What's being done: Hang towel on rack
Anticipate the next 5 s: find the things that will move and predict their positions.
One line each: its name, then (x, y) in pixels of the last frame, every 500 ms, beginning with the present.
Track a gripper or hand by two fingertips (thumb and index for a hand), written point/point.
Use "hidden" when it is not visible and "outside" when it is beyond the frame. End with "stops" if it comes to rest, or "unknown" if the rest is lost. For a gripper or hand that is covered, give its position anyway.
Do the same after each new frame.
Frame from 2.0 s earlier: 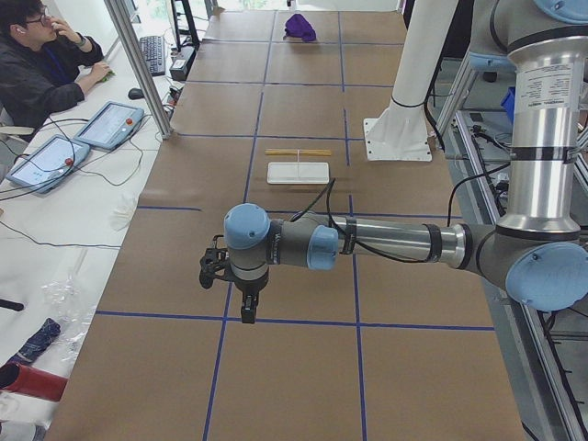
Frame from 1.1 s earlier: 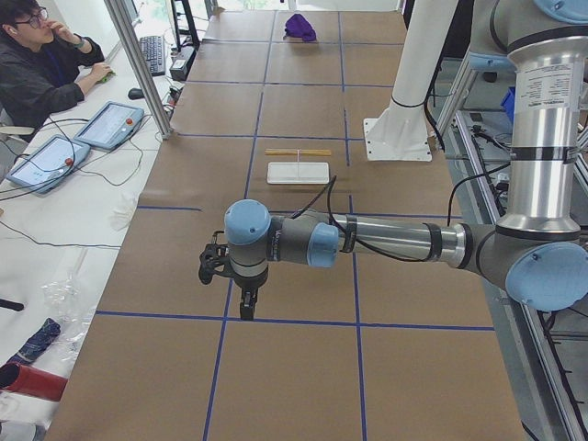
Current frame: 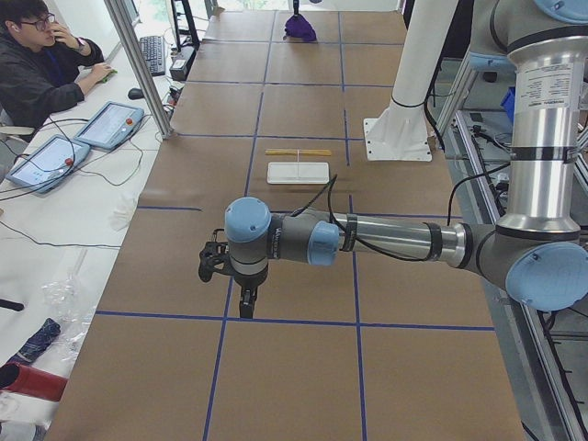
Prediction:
purple towel: (300, 28) (300, 28) (300, 28) (290, 23) (276, 17) (258, 14) (253, 21) (254, 32) (254, 44) (256, 49) (260, 49)
robot's left gripper: (249, 312)/(255, 280) (248, 310)/(254, 278) (248, 309)/(254, 276) (246, 306)/(253, 273) (236, 283)/(245, 252) (219, 237)/(228, 209) (226, 192)/(229, 166) (242, 153)/(237, 127) (257, 126)/(246, 102) (262, 102)/(247, 79) (275, 83)/(258, 64)
robot's right gripper: (297, 23)/(296, 16) (299, 27)/(299, 21) (298, 29)/(298, 27) (291, 27)/(291, 27) (272, 6)/(272, 6) outside (242, 11)/(242, 12) (241, 27)/(241, 28) (248, 30)/(249, 31) (255, 29)/(255, 30) (258, 30)/(258, 32)

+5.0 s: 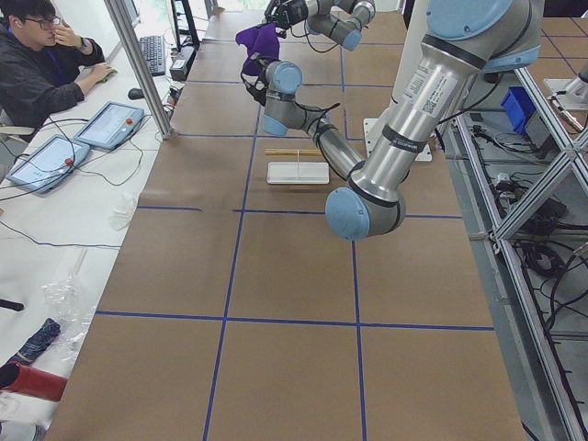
hand on the right: (57, 39)/(52, 27) (57, 39)/(52, 27) (57, 39)/(52, 27) (57, 39)/(52, 27) (57, 38)/(53, 26) (58, 36)/(56, 23) (63, 28)/(56, 17) (64, 18)/(54, 10) (59, 12)/(52, 5) stops
robot's left gripper: (276, 82)/(259, 63) (279, 77)/(261, 59) (277, 73)/(260, 56) (276, 73)/(259, 56) (271, 70)/(261, 61) (266, 66)/(266, 65) (267, 65)/(267, 64) (267, 65)/(267, 65) (267, 66)/(266, 65) (267, 65)/(267, 65) (272, 66)/(271, 65)
robot's right gripper: (258, 30)/(258, 32) (258, 29)/(259, 30) (259, 28)/(259, 29) (259, 28)/(259, 30) (259, 28)/(260, 29) (260, 28)/(260, 30) (259, 27)/(261, 33) (262, 8)/(268, 34) (265, 7)/(270, 32) (264, 12)/(268, 34) (261, 26)/(265, 39)

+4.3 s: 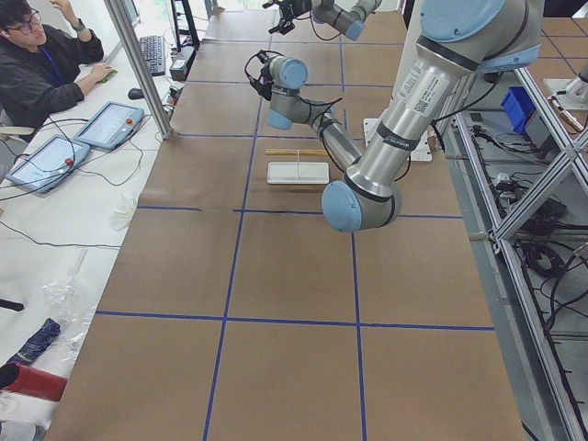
purple towel: hidden hidden hidden (296, 99) (298, 114) (300, 131) (298, 144) (296, 152) (293, 158) stops
hand on the right: (55, 7)/(50, 1) (56, 12)/(49, 4) (56, 16)/(49, 7) (57, 20)/(49, 10) (53, 30)/(45, 19) (51, 35)/(42, 24) stops
robot's left gripper: (267, 66)/(267, 65) (270, 65)/(270, 65) (276, 63)/(275, 62) (289, 70)/(289, 70) (295, 85)/(295, 84) (294, 106)/(294, 105) (288, 128)/(288, 128) (283, 147)/(283, 146) (280, 165)/(280, 163) (280, 174)/(281, 155) (266, 183)/(271, 163)
robot's right gripper: (264, 10)/(269, 33) (262, 20)/(266, 36) (259, 38)/(263, 43) (257, 43)/(260, 38) (257, 40)/(260, 32) (261, 28)/(263, 17) (268, 21)/(266, 9) (270, 20)/(268, 10) (271, 20)/(269, 11) (276, 22)/(275, 15) (283, 27)/(283, 19)

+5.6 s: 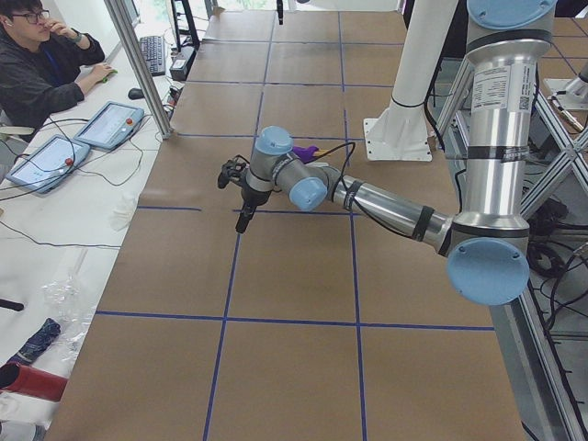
robot's left gripper: (239, 232)/(249, 211) (225, 264)/(238, 240) (234, 299)/(244, 269) (246, 320)/(253, 288) (248, 323)/(254, 290) (248, 323)/(254, 290) stops
robot's right gripper: (282, 27)/(281, 20) (281, 27)/(280, 20) (280, 22)/(280, 17) (280, 18)/(281, 13) (282, 16)/(283, 11) (283, 13)/(285, 8) (280, 6)/(283, 1) stops

